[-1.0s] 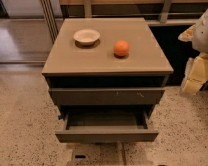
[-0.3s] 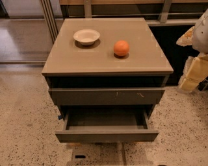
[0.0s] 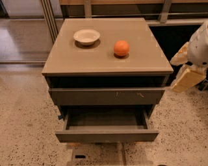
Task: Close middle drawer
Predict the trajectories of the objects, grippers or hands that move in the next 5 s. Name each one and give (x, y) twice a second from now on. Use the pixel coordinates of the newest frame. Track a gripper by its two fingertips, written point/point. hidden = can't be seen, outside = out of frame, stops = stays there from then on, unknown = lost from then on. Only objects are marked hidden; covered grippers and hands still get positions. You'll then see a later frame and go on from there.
robot gripper: (171, 63)/(170, 89) (153, 101)/(153, 108) (140, 127)/(141, 130) (140, 129)/(140, 132) (140, 137)/(140, 141) (139, 146)/(140, 150) (138, 150)/(139, 154) (138, 152)/(138, 156) (138, 149)/(138, 153) (135, 145)/(135, 148) (134, 141)/(134, 144)

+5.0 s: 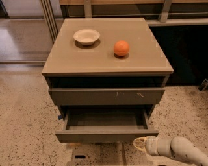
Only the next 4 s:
gray cabinet drawer: (107, 126) (107, 126) (107, 125) (107, 122) (107, 118) (107, 115) (107, 112) stops
robot gripper: (134, 141)/(134, 144) (133, 140)/(132, 142) (132, 138)/(131, 140) (131, 134)/(130, 136) (129, 129)/(128, 131) (127, 124)/(127, 126) (127, 121)/(126, 123) (127, 121)/(126, 123) (126, 123)/(125, 124)

